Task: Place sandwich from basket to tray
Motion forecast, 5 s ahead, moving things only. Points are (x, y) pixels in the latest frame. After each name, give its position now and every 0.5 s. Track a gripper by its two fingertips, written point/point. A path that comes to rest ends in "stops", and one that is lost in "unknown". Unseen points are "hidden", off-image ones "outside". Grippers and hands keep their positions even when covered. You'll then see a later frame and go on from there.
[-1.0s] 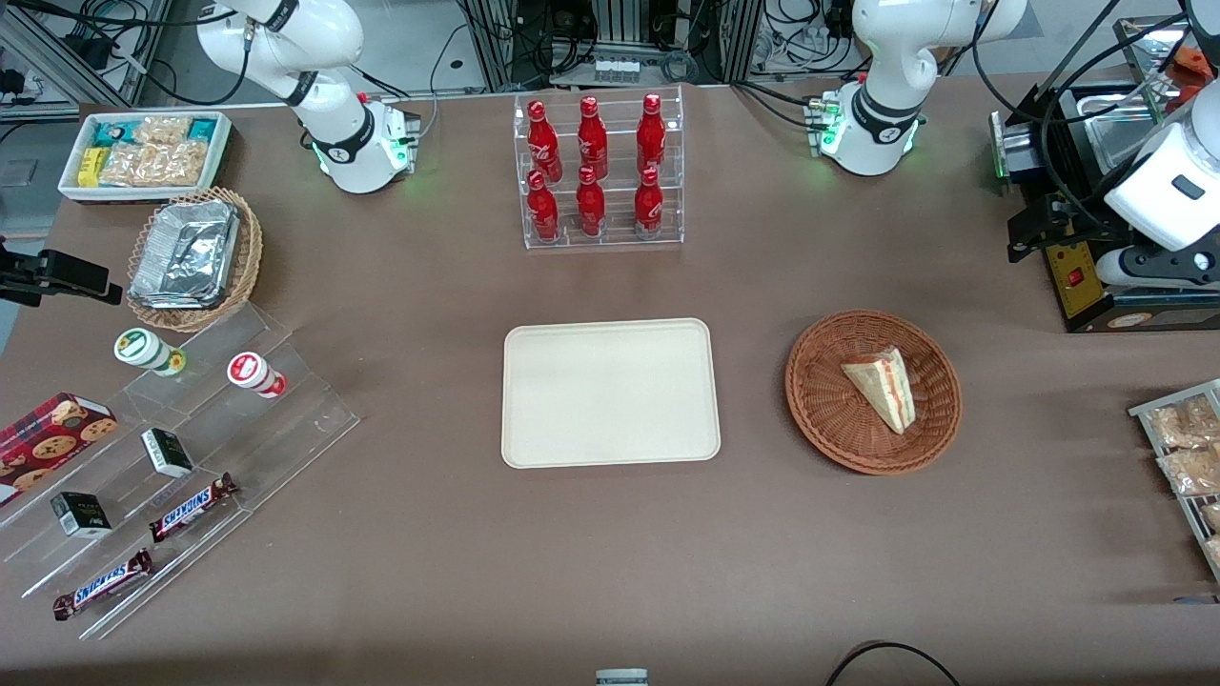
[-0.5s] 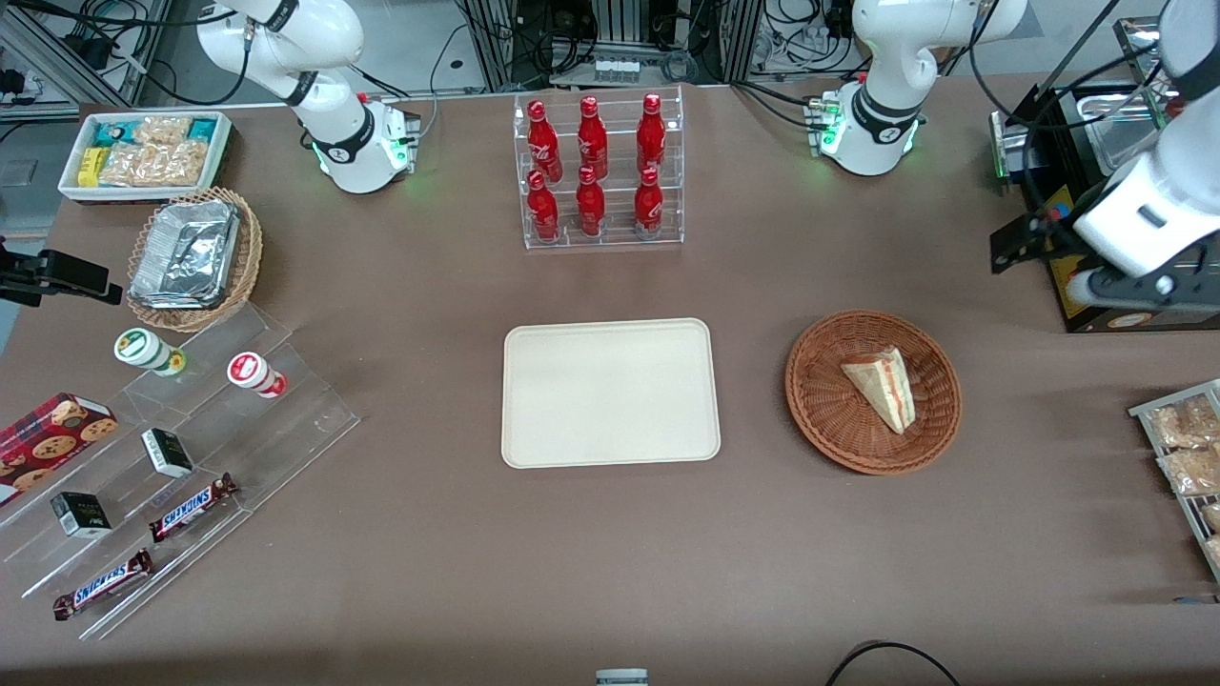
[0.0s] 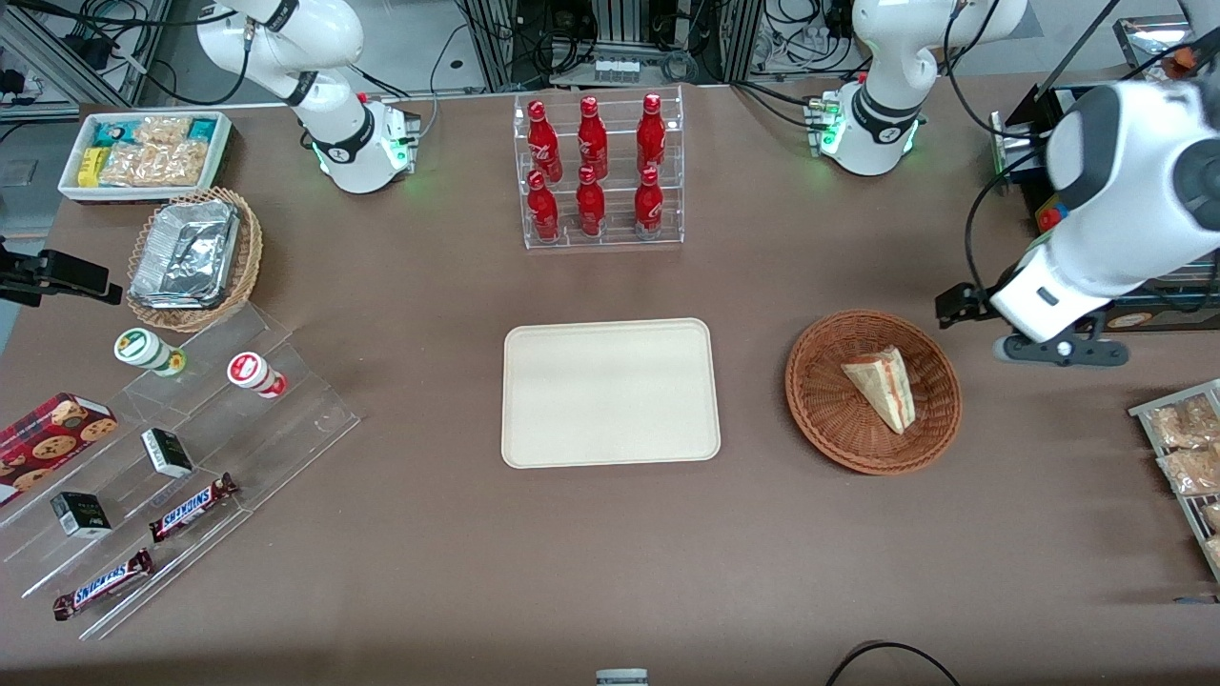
triangular sandwich: (883, 387) (883, 387) (883, 388) (886, 391) (889, 394) (864, 399) (797, 409) (718, 410) (654, 399) (629, 388) (622, 386)
gripper: (943, 324)/(1009, 328) (907, 352)/(964, 346) (884, 373)/(923, 345) (874, 380)/(908, 348) (876, 380)/(895, 363) (882, 377)/(889, 371) (800, 388)/(809, 384) (715, 382)/(724, 380) (642, 374)/(650, 372) (619, 363)/(627, 360) (610, 359)/(618, 356)

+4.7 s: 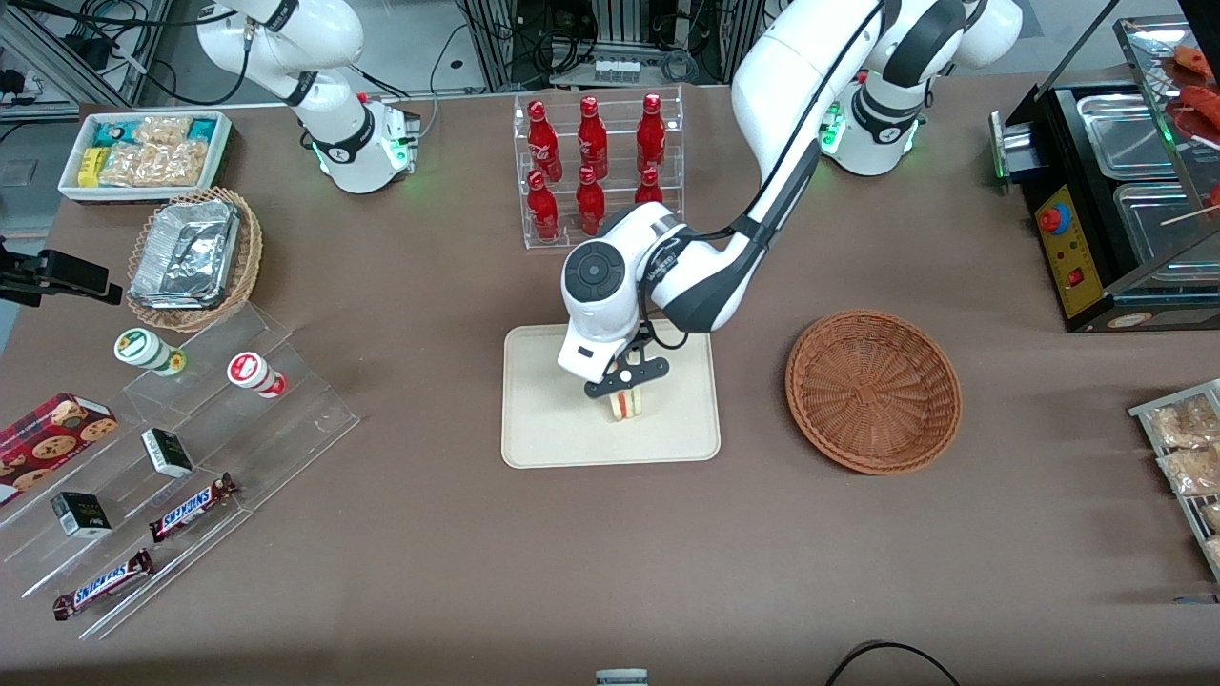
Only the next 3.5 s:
gripper: (613, 360)/(622, 357) (611, 362)/(619, 359) (613, 371)/(621, 368) (607, 375)/(631, 367) (586, 375)/(637, 357) (609, 363)/(667, 349) (722, 395)/(786, 385) (859, 388)/(930, 388)

